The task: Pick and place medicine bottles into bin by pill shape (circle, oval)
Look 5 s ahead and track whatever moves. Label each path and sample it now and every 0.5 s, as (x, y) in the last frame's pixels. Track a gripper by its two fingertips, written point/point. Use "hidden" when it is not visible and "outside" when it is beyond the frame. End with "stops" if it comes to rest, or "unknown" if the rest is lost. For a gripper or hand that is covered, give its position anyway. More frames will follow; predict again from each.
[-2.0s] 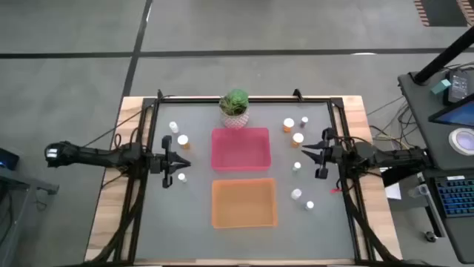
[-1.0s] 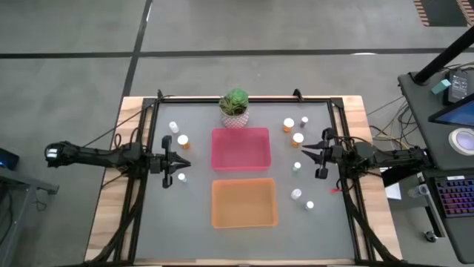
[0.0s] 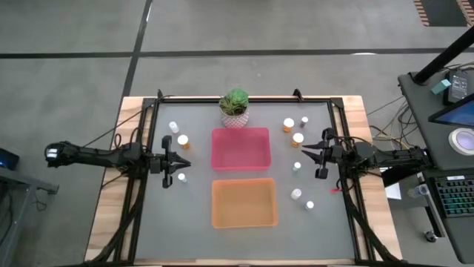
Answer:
robot's left gripper: (192, 166)/(192, 167) (192, 166)/(192, 167) (192, 166)/(192, 167) (191, 165)/(191, 165) (184, 159)/(184, 159) (169, 151)/(169, 151) (175, 131)/(175, 131) (179, 128)/(179, 129) stops
robot's right gripper: (301, 151)/(302, 148) (301, 151)/(302, 148) (301, 151)/(302, 148) (302, 151)/(302, 149) (302, 151)/(302, 148) (308, 141)/(309, 138) (313, 129)/(314, 126) (310, 121)/(311, 119) (296, 122)/(297, 120) (290, 126)/(292, 125) (296, 123)/(299, 122)

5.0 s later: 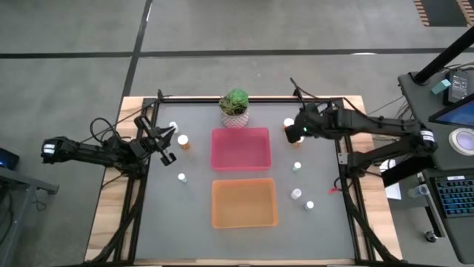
orange pill bottle with white cap: (288, 125) (288, 125) (288, 125) (288, 125) (288, 125) (288, 125) hidden (278, 126) (260, 149) (257, 190) (249, 208)
robot's right gripper: (296, 123)/(299, 122) (296, 119)/(300, 117) (287, 119)/(297, 115) (280, 122)/(291, 117) (279, 123)/(290, 118) (281, 122)/(289, 118) (282, 120)/(289, 117) (276, 120)/(284, 115) (263, 151)/(264, 142) (272, 193)/(261, 183) (254, 203)/(245, 195)

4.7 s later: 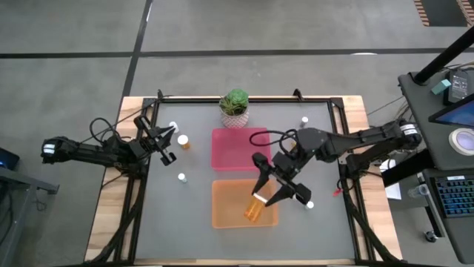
orange pill bottle with white cap: (256, 207) (245, 209) hidden hidden hidden hidden hidden hidden (253, 194) stops
robot's left gripper: (180, 130)/(180, 130) (178, 129)/(179, 130) (179, 129)/(179, 130) (179, 129)/(179, 130) (179, 129)/(179, 130) (179, 129)/(179, 130) (179, 129)/(179, 130) (179, 129)/(179, 130) (179, 129)/(179, 130) (188, 134)/(188, 135) (199, 131)/(199, 131)
robot's right gripper: (269, 201)/(257, 191) (241, 207)/(236, 199) (248, 203)/(250, 193) (256, 199)/(258, 188) (252, 200)/(253, 190) (250, 200)/(250, 189) (249, 200)/(249, 187) (250, 197)/(251, 183) (252, 190)/(252, 176) (271, 179)/(271, 166) (288, 160)/(288, 147)

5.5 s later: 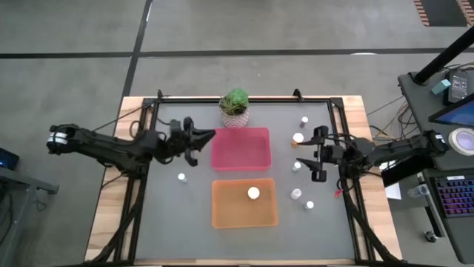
robot's left gripper: (216, 132)/(216, 132) (217, 161)/(217, 161) (192, 182)/(192, 182) (184, 182)/(184, 182) (180, 179)/(183, 180) (175, 174)/(183, 178) (177, 175)/(184, 179) (179, 176)/(185, 179) (181, 176)/(185, 178) (186, 169)/(190, 172) (203, 162)/(206, 166)

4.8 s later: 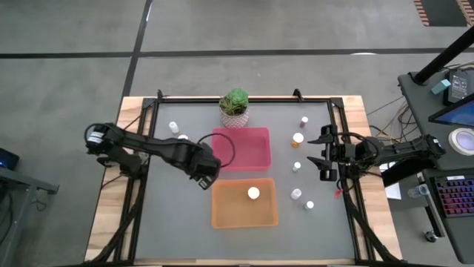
robot's left gripper: (197, 166)/(200, 170) (215, 149)/(217, 153) (230, 135)/(232, 139) (231, 133)/(233, 137) (228, 131)/(230, 135) (224, 133)/(226, 137) (224, 133)/(226, 137) (223, 132)/(227, 138) (222, 131)/(225, 137) (226, 130)/(229, 137) (239, 148)/(238, 157)

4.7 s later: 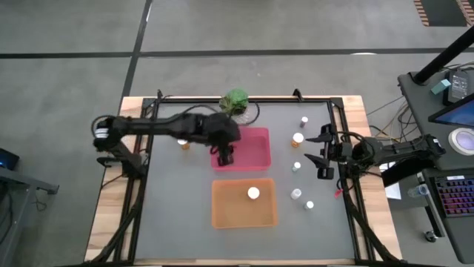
robot's left gripper: (234, 138)/(235, 146) (237, 145)/(237, 154) (227, 130)/(229, 139) (225, 129)/(227, 138) (219, 127)/(222, 136) stops
robot's right gripper: (301, 154)/(302, 141) (298, 148)/(300, 136) (296, 141)/(298, 133) (288, 127)/(295, 121) (283, 112)/(292, 107) (289, 110)/(298, 106) (300, 113)/(308, 109) (300, 114)/(308, 110) (299, 118)/(307, 114) stops

